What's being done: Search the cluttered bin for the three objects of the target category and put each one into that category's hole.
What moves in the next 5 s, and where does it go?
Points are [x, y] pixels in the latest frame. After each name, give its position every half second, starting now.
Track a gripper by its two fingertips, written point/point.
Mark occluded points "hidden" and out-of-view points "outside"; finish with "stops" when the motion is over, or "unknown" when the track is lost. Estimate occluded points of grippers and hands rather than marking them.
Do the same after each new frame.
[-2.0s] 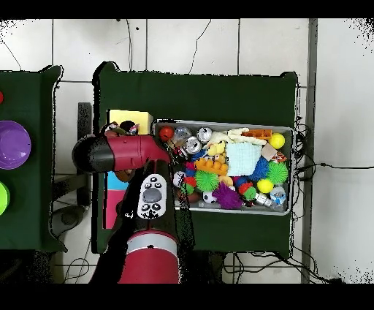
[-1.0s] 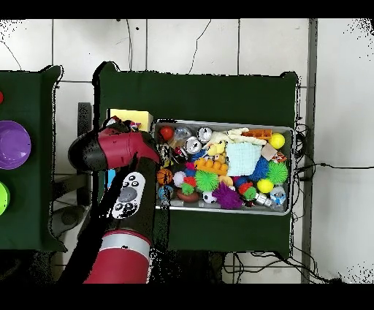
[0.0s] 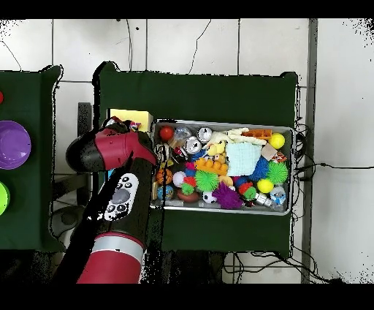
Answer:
gripper: [131, 122]/[131, 122] [131, 122]/[131, 122] [131, 123]/[131, 123] [133, 125]/[133, 125] [132, 125]/[132, 125] [132, 128]/[132, 128] [129, 132]/[129, 132] [128, 133]/[128, 133] [128, 134]/[128, 134] [128, 134]/[128, 134] [124, 133]/[124, 133]

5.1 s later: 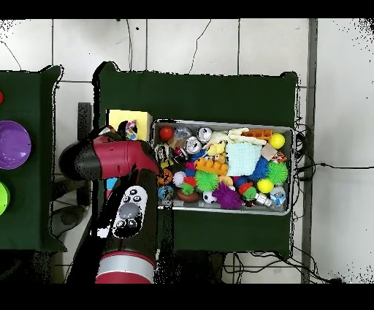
gripper: [124, 133]/[124, 133] [124, 133]/[124, 133] [125, 133]/[125, 133] [124, 134]/[124, 134] [118, 139]/[118, 139] [111, 140]/[111, 140] [112, 142]/[112, 142] [112, 141]/[112, 141] [111, 144]/[111, 144] [112, 144]/[112, 144] [126, 148]/[126, 148]

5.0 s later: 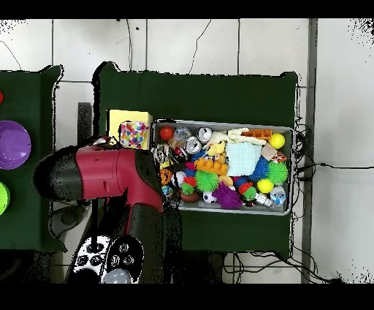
gripper: [127, 149]/[127, 149] [136, 153]/[136, 153] [137, 159]/[137, 159] [140, 161]/[140, 161] [138, 161]/[138, 161] [131, 158]/[131, 158] [130, 157]/[130, 157] [127, 156]/[127, 156] [120, 168]/[120, 168] [119, 165]/[119, 165] [128, 162]/[128, 162]

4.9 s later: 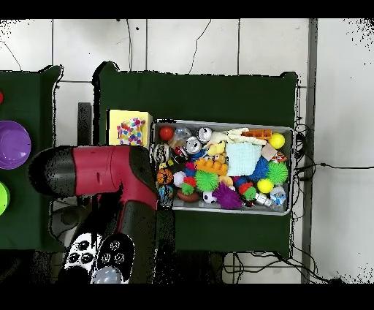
gripper: [127, 162]/[127, 162] [130, 162]/[130, 162] [130, 151]/[130, 151] [142, 143]/[142, 143] [146, 134]/[146, 134] [146, 132]/[146, 132] [143, 132]/[143, 132] [135, 136]/[135, 136] [134, 133]/[134, 133] [134, 126]/[134, 126] [133, 124]/[133, 124]

